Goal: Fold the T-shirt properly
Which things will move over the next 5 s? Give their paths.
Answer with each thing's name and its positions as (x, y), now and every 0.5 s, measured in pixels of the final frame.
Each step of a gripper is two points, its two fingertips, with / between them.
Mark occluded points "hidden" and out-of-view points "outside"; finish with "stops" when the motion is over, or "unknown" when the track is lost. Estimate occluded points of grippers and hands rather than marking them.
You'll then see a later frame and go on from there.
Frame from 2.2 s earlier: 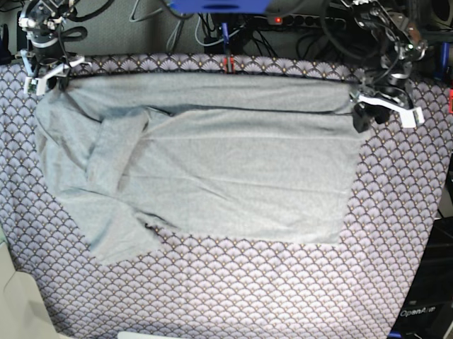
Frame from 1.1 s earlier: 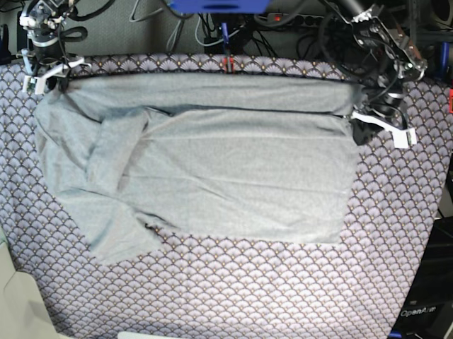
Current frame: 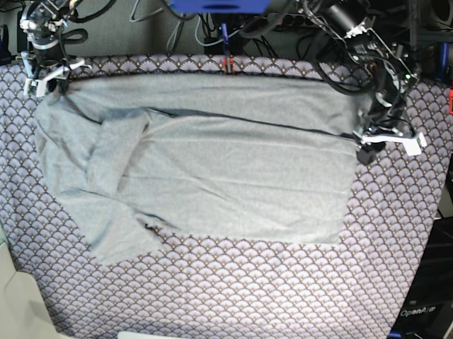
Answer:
grey T-shirt: (196, 160) (196, 160) (192, 157) (182, 149) (177, 145) stops
robot's left gripper: (372, 155)/(362, 164) (379, 134)/(369, 143) (375, 125)/(366, 132) (375, 123)/(366, 130) (376, 121)/(367, 128) (382, 125)/(373, 131) (381, 127)/(372, 134) (381, 130)/(372, 137) (381, 130)/(372, 137) (381, 130)/(372, 137) (386, 129)/(377, 136)
robot's right gripper: (68, 86)/(60, 85) (66, 86)/(58, 84) (53, 78)/(42, 75) (47, 63)/(28, 59) (54, 72)/(34, 70) (52, 75)/(31, 73) (50, 76)/(26, 73) (46, 78)/(18, 75) (28, 81)/outside (35, 101)/(5, 96) (100, 82)/(98, 82)

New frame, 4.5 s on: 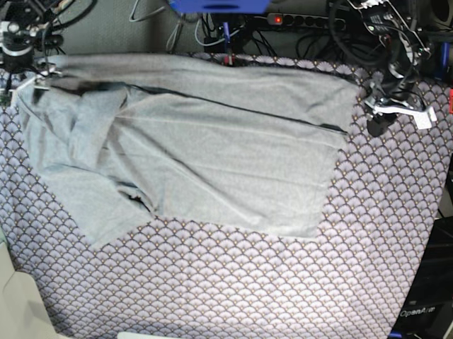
robot's left gripper: (381, 130)/(372, 137) (386, 129)/(377, 136) (388, 121)/(379, 128) (387, 121)/(378, 127) (387, 118)/(378, 124) (387, 121)/(378, 127) (387, 115)/(378, 121) (395, 109)/(385, 115) (398, 101)/(387, 106) (400, 99)/(389, 104) (408, 96)/(397, 100)
robot's right gripper: (35, 101)/(5, 96) (100, 82)/(98, 82) (103, 90)/(101, 91) (95, 118)/(93, 118) (90, 176)/(89, 177) (101, 116)/(100, 116) (144, 104)/(142, 105) (152, 152)/(151, 152) (152, 124)/(150, 125) (213, 88)/(212, 90) (221, 102)/(220, 103)

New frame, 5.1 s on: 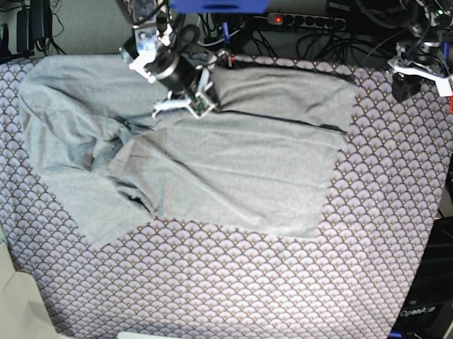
robot's left gripper: (408, 96)/(397, 101) (409, 98)/(398, 103) (419, 118)/(408, 123) (413, 213)/(397, 215) (340, 218)/(321, 219) (330, 219)/(312, 220) (324, 227)/(305, 229) (319, 229)/(300, 230) (319, 229)/(300, 230) (322, 229)/(303, 230) (314, 229)/(296, 231)
robot's right gripper: (219, 109)/(218, 110) (185, 166)/(184, 167) (155, 189)/(153, 190) (57, 212)/(45, 214) (61, 180)/(45, 182) (62, 172)/(46, 174) (65, 177)/(63, 177) (49, 192)/(48, 192) (48, 183)/(38, 183) (51, 170)/(36, 168) (50, 171)/(48, 170)

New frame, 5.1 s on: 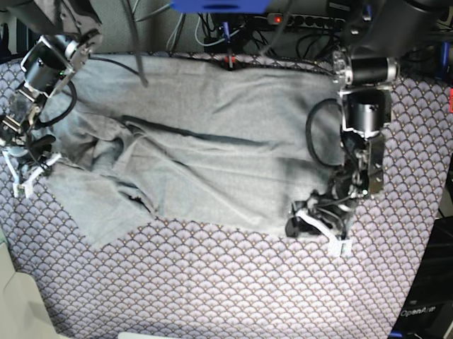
grey T-shirt: (177, 145) (177, 145) (177, 145) (177, 145) (177, 144) (179, 141) (181, 135) (182, 127) (183, 119) (184, 112) (184, 105)
robot's left gripper: (309, 233)/(289, 234) (317, 238)/(297, 242) (319, 229)/(301, 235) (310, 234)/(291, 238) (299, 230)/(298, 230) (314, 225)/(313, 224) (324, 203)/(323, 203) (342, 193)/(342, 193) (342, 165)/(341, 165) (352, 167)/(351, 167) (360, 155)/(359, 155)
robot's right gripper: (50, 171)/(48, 171) (51, 171)/(49, 171) (53, 170)/(51, 170) (53, 170)/(51, 170) (52, 171)/(50, 170) (37, 178)/(35, 178) (28, 178)/(25, 178) (27, 174)/(25, 174) (35, 142)/(33, 142) (28, 123)/(26, 124) (15, 111)/(13, 111)

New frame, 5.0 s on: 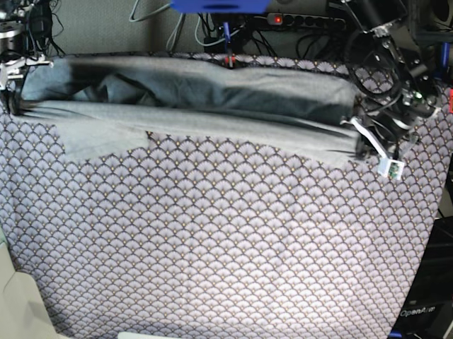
robot's left gripper: (360, 155)/(359, 155) (361, 145)/(360, 145) (357, 126)/(356, 126) (366, 125)/(354, 122) (372, 124)/(357, 121) (385, 122)/(370, 119) (390, 123)/(363, 119) stops
robot's right gripper: (15, 111)/(13, 111) (18, 85)/(16, 85) (19, 68)/(18, 67) (23, 62)/(20, 61) (25, 50)/(20, 49) outside (20, 160)/(14, 159) (32, 168)/(31, 168) (45, 139)/(36, 141) (70, 143)/(58, 147) (83, 122)/(62, 128)

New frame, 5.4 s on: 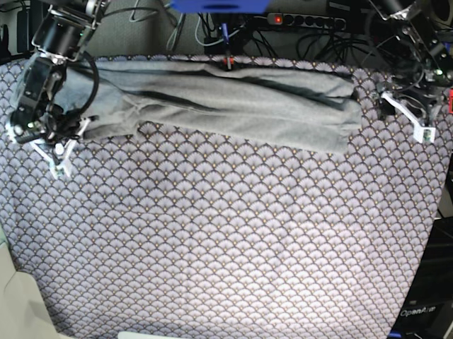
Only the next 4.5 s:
robot's right gripper: (85, 128)/(73, 131) (69, 133)/(67, 134) (83, 109)/(81, 109) (91, 100)/(89, 100) (107, 79)/(105, 80) (90, 70)/(88, 71) (60, 81)/(58, 82) (51, 82)/(49, 82) (48, 81)/(43, 82) (53, 80)/(45, 83)

